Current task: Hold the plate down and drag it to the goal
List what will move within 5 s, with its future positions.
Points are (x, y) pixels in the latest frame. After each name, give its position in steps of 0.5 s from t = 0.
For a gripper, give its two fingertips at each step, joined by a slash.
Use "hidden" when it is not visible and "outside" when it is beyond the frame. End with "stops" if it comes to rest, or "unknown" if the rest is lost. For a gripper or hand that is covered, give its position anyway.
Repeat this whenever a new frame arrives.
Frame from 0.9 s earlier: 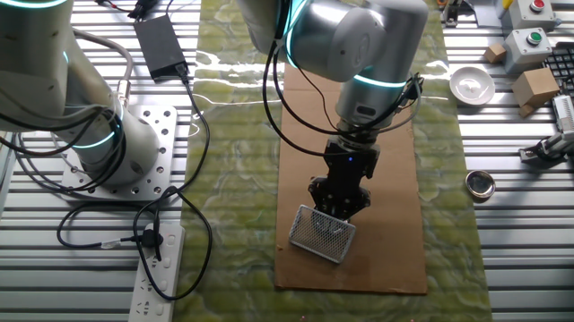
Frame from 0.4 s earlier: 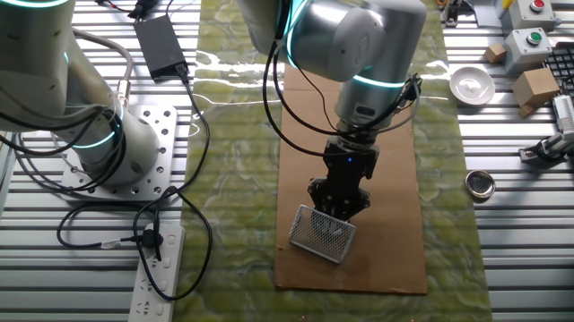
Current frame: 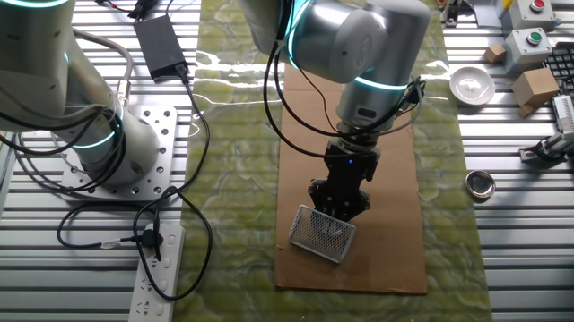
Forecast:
gripper: (328, 233)/(328, 233) (329, 233)/(329, 233) (329, 233)/(329, 233) (330, 233)/(330, 233) (328, 232)/(332, 233) (325, 232)/(335, 234) (325, 231)/(334, 234) (329, 232)/(331, 233) (330, 229)/(330, 229) (333, 222)/(333, 222) (338, 211)/(338, 211)

